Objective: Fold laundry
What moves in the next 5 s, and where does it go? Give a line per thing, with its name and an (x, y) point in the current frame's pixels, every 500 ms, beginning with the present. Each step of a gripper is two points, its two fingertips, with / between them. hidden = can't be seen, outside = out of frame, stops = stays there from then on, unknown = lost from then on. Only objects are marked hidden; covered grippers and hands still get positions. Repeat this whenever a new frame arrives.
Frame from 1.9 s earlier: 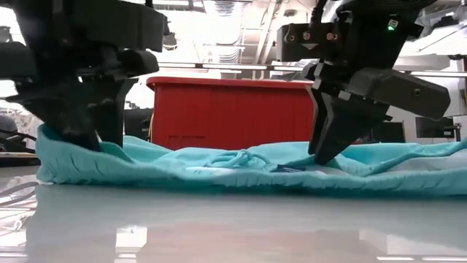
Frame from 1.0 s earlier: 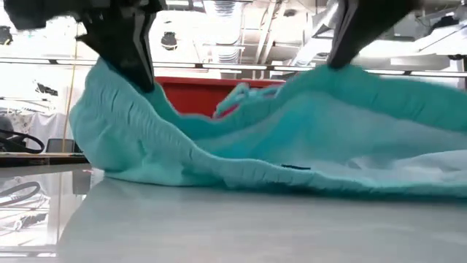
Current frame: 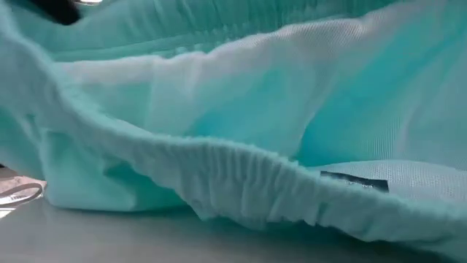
turquoise drawstring shorts: (255, 117) (225, 156) (223, 174) (228, 186) (233, 197) (247, 181) (251, 168) (244, 168) stops
robot's left gripper: (76, 25)/(76, 25) outside outside outside outside (127, 199)/(127, 199) (140, 148)/(140, 148) (154, 28)/(154, 28) (170, 59)/(170, 59) (193, 93)/(193, 93) (198, 147)/(198, 147)
robot's right gripper: outside outside outside outside outside (393, 224)/(392, 224) (340, 180)/(338, 178) (427, 109)/(416, 109) outside outside outside

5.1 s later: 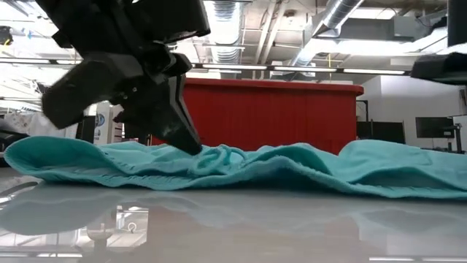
turquoise drawstring shorts: (244, 168) (252, 166) (259, 164) (262, 163) (263, 163) (263, 163) (259, 167) (262, 170) (265, 174) (265, 176) (262, 177)
robot's left gripper: (197, 152)/(197, 152) (189, 160)/(189, 160) (174, 81)/(174, 81) (104, 115)/(105, 116) (38, 90)/(49, 86) (11, 132)/(35, 123) (16, 188)/(61, 161) (32, 186)/(58, 169) (45, 150)/(45, 150) (52, 120)/(52, 120) (42, 100)/(42, 100)
robot's right gripper: outside outside outside outside outside outside outside outside outside outside (264, 56)/(262, 50)

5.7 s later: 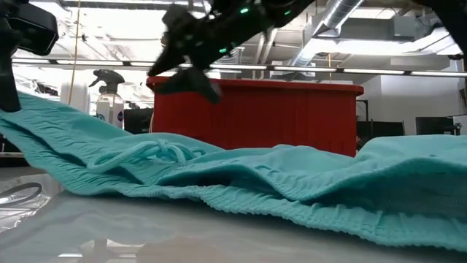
turquoise drawstring shorts: (259, 179) (256, 179) (253, 180) (252, 180) (247, 173) (235, 156) (239, 151) (250, 151) (243, 147) (237, 146) (229, 146)
robot's left gripper: (11, 110)/(11, 110) outside outside outside outside (24, 44)/(24, 44) outside outside outside outside outside
robot's right gripper: (154, 91)/(149, 74) (158, 134)/(147, 120) (165, 140)/(152, 128) (165, 155)/(153, 145) (163, 143)/(163, 142) (170, 92)/(169, 92) (206, 85)/(205, 85) (263, 58)/(263, 58) (264, 37)/(264, 37) (264, 6)/(264, 6) outside

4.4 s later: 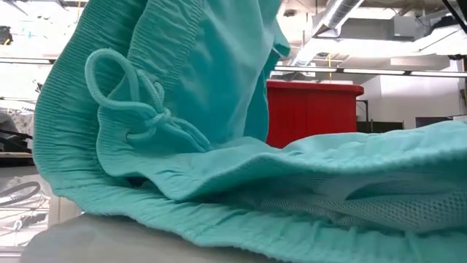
turquoise drawstring shorts: (237, 146) (232, 146) (219, 146) (217, 146) (237, 145) (235, 146) (252, 155) (217, 137) (209, 132) (214, 135) (209, 129)
robot's left gripper: outside outside outside outside outside outside (84, 52)/(84, 52) (76, 35)/(76, 35) (136, 29)/(136, 29) (92, 76)/(92, 76) outside
robot's right gripper: (264, 13)/(264, 13) outside outside outside outside (297, 40)/(297, 40) (257, 56)/(257, 56) (258, 66)/(258, 66) (295, 72)/(295, 72) (346, 82)/(346, 82) (402, 72)/(402, 73)

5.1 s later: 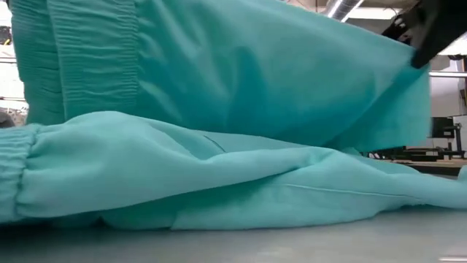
turquoise drawstring shorts: (208, 128) (208, 135) (217, 142) (222, 139) (221, 139) (219, 140) (215, 144) (206, 153) (194, 168) (190, 173) (190, 172)
robot's left gripper: outside outside outside outside outside (124, 150)/(116, 122) (104, 163)/(93, 139) (40, 193)/(17, 181) outside (6, 199)/outside (15, 199)/outside
robot's right gripper: (423, 72)/(423, 73) outside/(466, 136) outside outside (332, 87)/(327, 88) (305, 125)/(298, 128) (310, 159)/(309, 159) (359, 134)/(353, 132) (348, 151)/(336, 147) (316, 160)/(303, 154) (299, 157)/(298, 157)

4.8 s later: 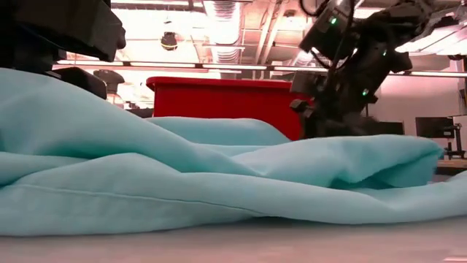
turquoise drawstring shorts: (190, 172) (190, 172) (190, 172) (190, 172) (186, 173) (201, 168) (215, 167) (192, 168) (171, 168) (160, 167) (157, 166)
robot's left gripper: (15, 199)/outside (8, 199)/outside (16, 197)/outside (14, 198)/outside (15, 198)/outside (12, 198)/outside outside outside (43, 135)/(20, 142) (38, 154)/(14, 161) (42, 153)/(18, 160)
robot's right gripper: (299, 169)/(293, 164) (327, 144)/(323, 143) (414, 126)/(380, 128) (432, 157)/(377, 150) (401, 193)/(367, 176) (393, 117)/(392, 117) outside (417, 103)/(384, 92) (309, 101)/(297, 90) (275, 137)/(269, 133) (271, 145)/(266, 150)

